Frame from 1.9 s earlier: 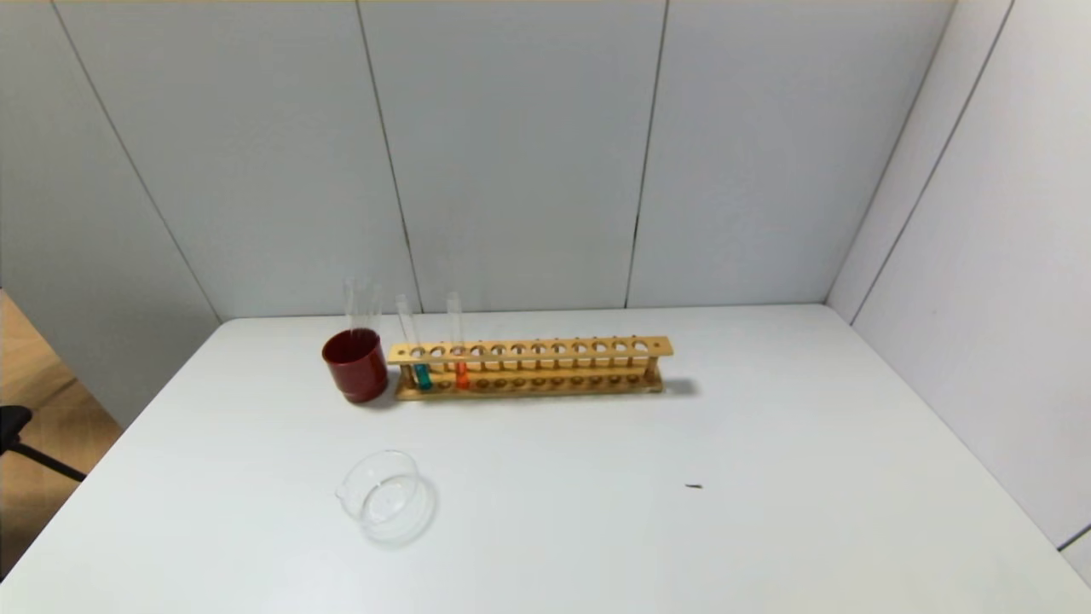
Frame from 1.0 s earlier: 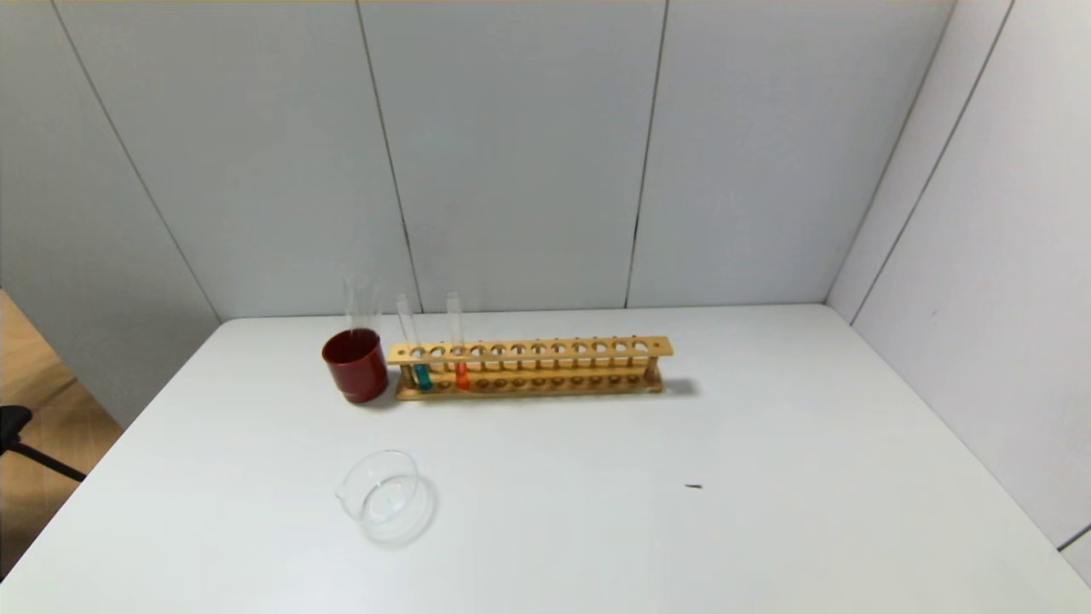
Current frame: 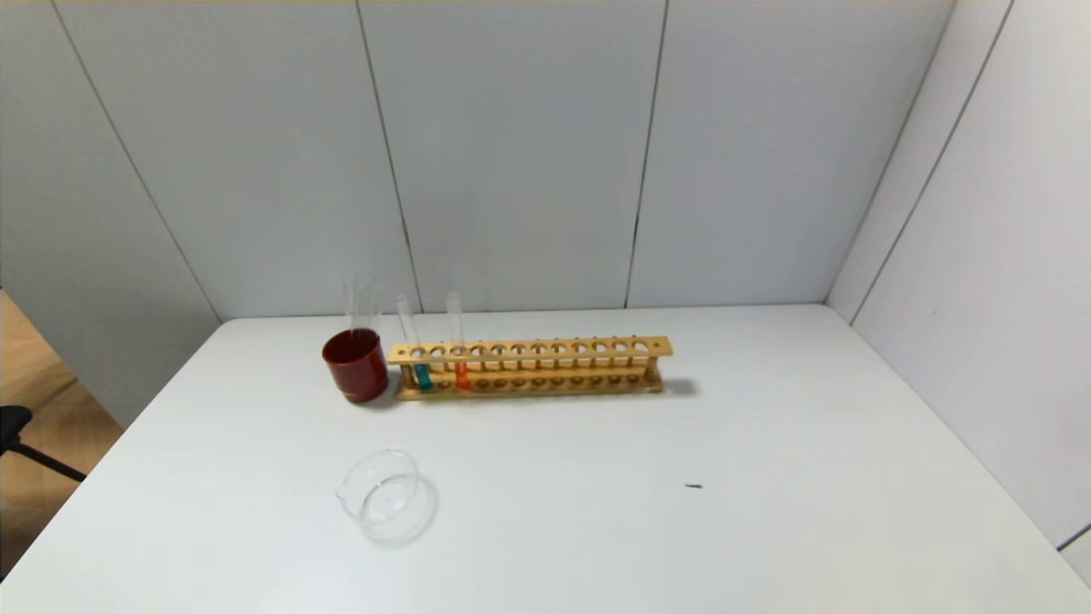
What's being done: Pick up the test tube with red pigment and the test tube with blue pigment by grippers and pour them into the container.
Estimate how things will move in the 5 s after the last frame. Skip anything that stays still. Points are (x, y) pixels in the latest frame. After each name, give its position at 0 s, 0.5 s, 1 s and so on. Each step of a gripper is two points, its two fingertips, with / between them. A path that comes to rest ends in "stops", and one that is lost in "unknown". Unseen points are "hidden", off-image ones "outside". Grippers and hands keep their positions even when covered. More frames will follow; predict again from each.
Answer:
test tube with blue pigment: (414, 343) (414, 343) (414, 343) (414, 343) (414, 343) (414, 343) (411, 335) (397, 289) (353, 254) (287, 304) (270, 362)
robot's left gripper: outside outside/(60, 265) (248, 268)/(332, 265) (325, 306)/(396, 306) (366, 308)/(430, 308) (385, 318)/(438, 319) (410, 317)/(422, 317) (401, 282)/(411, 283) (351, 199)/(364, 201) (282, 285)/(297, 290) (269, 335)/(282, 345)

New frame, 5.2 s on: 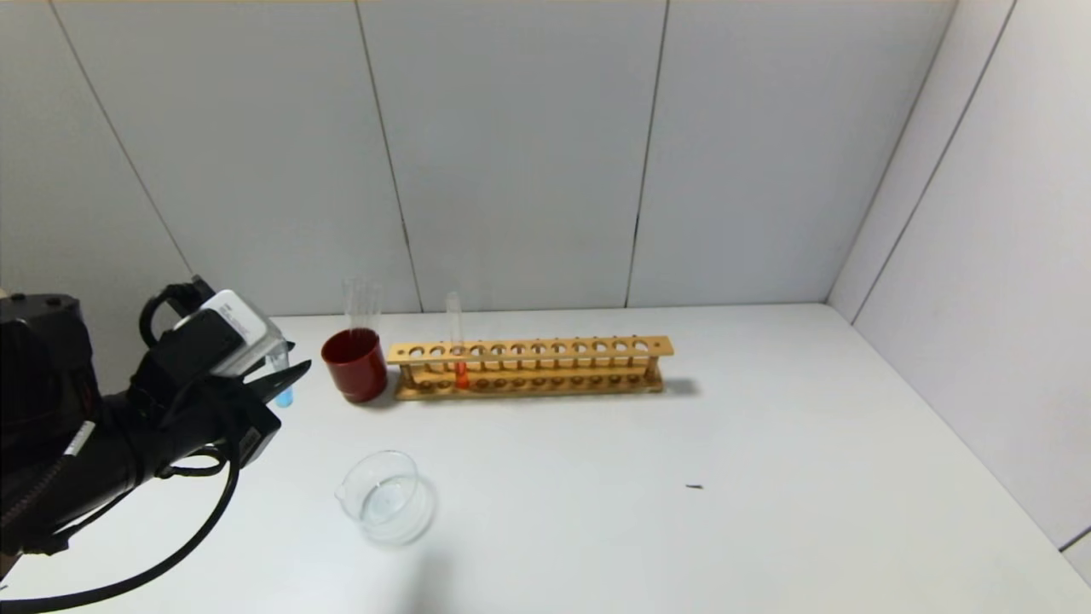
test tube with blue pigment: (280, 370) (302, 368) (302, 418) (278, 419) (289, 405) (302, 397) (314, 392) (325, 389) (334, 389) (346, 380) (348, 375)
robot's left gripper: (289, 347)/(300, 358) (307, 354)/(316, 365) (313, 401)/(320, 413) (291, 407)/(296, 420) (303, 393)/(306, 405) (319, 396)/(320, 408) (331, 390)/(331, 401) (342, 382)/(341, 392) (351, 387)/(349, 397) (363, 380)/(360, 388) (363, 377)/(361, 385)

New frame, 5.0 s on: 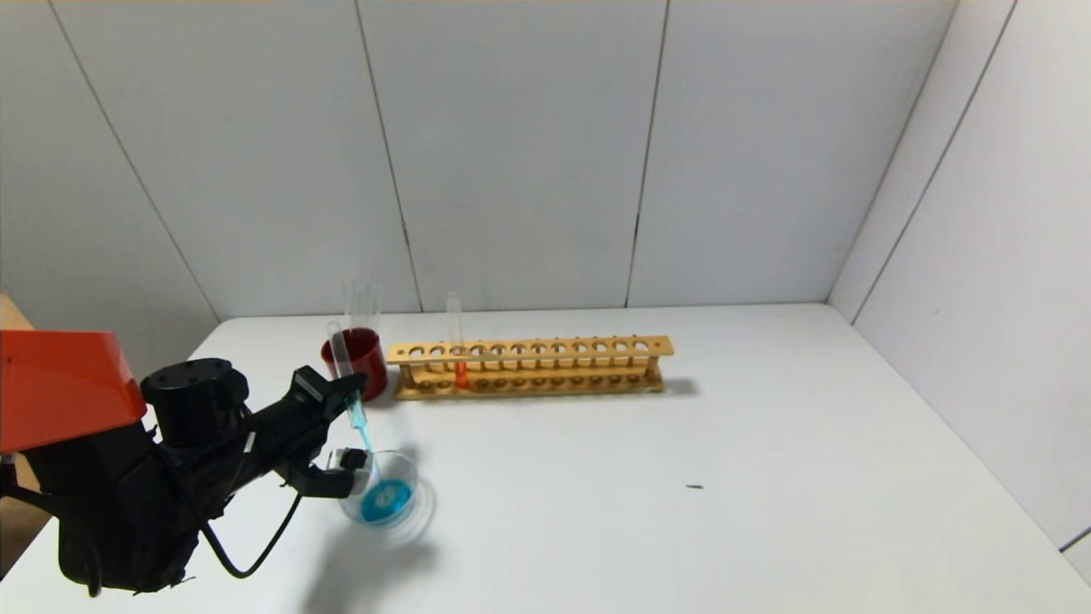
test tube with blue pigment: (348, 375) (351, 364) (354, 353) (348, 338) (306, 306) (231, 279) hidden hidden (316, 298) (321, 304) (336, 316)
robot's left gripper: (363, 377)/(361, 385) (365, 373)/(362, 381) (367, 365)/(362, 371) (378, 355)/(373, 360) (358, 326)/(354, 333) (246, 266)/(253, 277) (259, 222)/(274, 225) (295, 270)/(309, 270) (310, 270)/(322, 270) (314, 282)/(326, 281) (324, 298)/(336, 296)

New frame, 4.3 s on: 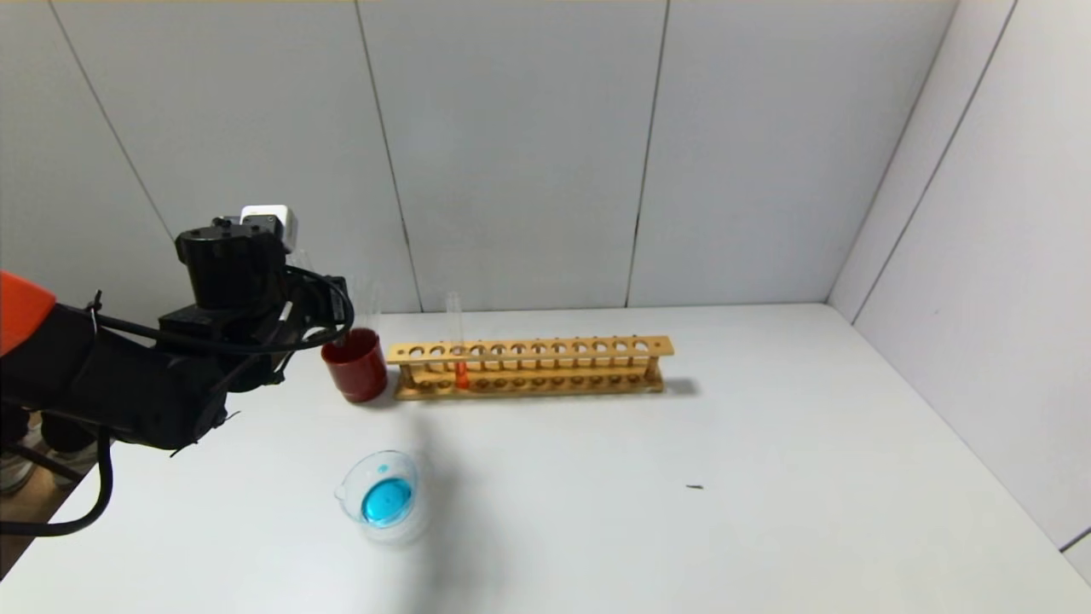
test tube with blue pigment: (315, 300) (331, 312) (346, 325) (361, 338) (363, 345) (363, 345) (363, 345) (363, 345) hidden hidden hidden
robot's left gripper: (311, 276)/(323, 275) (320, 296)/(333, 295) (327, 303)/(345, 301) (299, 299)/(365, 293) (284, 283)/(371, 282) (263, 327)/(358, 336) (315, 338)/(398, 351) (392, 312)/(462, 322) (416, 309)/(478, 319) (443, 306)/(469, 310) (451, 302)/(461, 304)

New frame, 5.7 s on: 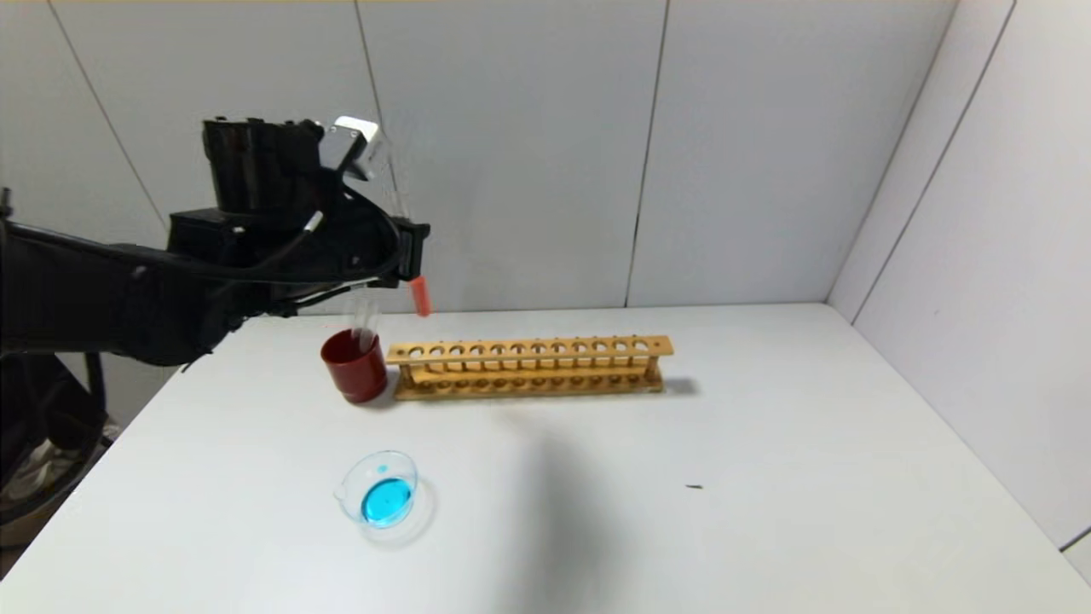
test tube with red pigment: (411, 251) (337, 285) (286, 309) (286, 364) (291, 375) (302, 325) (312, 342) (321, 358) (329, 371) (337, 374) (341, 374)
robot's left gripper: (411, 216)/(423, 219) (335, 243)/(348, 251) (291, 285)/(304, 296) (301, 384)/(309, 397) (299, 364)/(305, 377) (323, 318)/(328, 330) (340, 338)/(343, 350) (347, 368)/(348, 379) (351, 378)/(351, 389) (359, 378)/(358, 389) (364, 385)/(362, 394)

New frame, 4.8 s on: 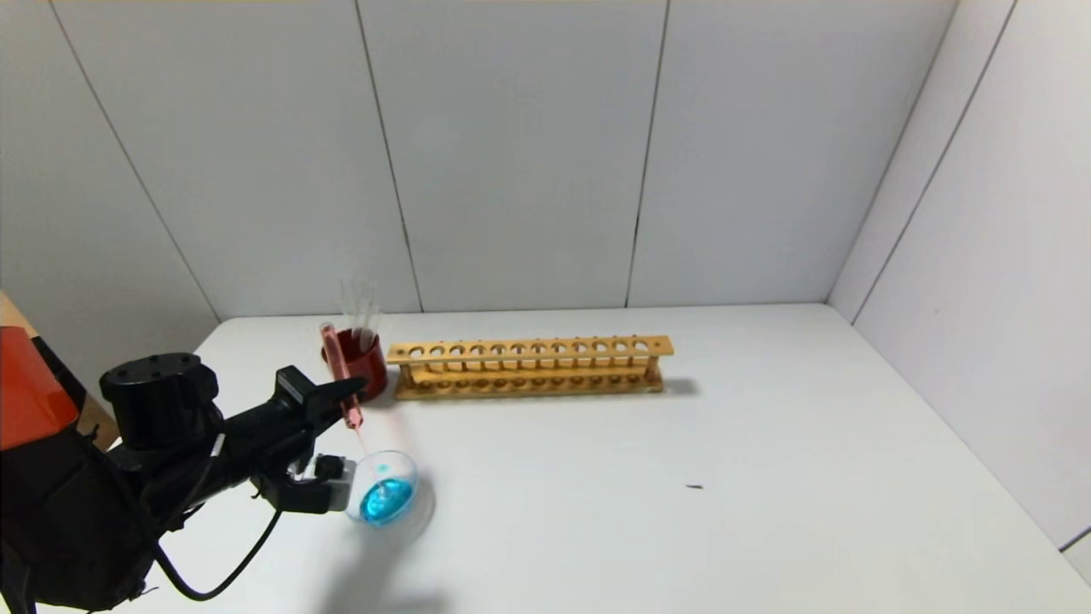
test tube with red pigment: (341, 375) (342, 372) (342, 369) (342, 366) (340, 355) (336, 363) (248, 321) hidden hidden hidden (298, 302)
robot's left gripper: (363, 383)/(361, 393) (364, 386)/(362, 395) (362, 386)/(360, 395) (362, 377)/(359, 385) (362, 369)/(358, 376) (355, 378)/(352, 385) (284, 314)/(286, 325) (232, 272)/(245, 281) (222, 250)/(238, 254) (264, 268)/(278, 270) (295, 267)/(307, 269)

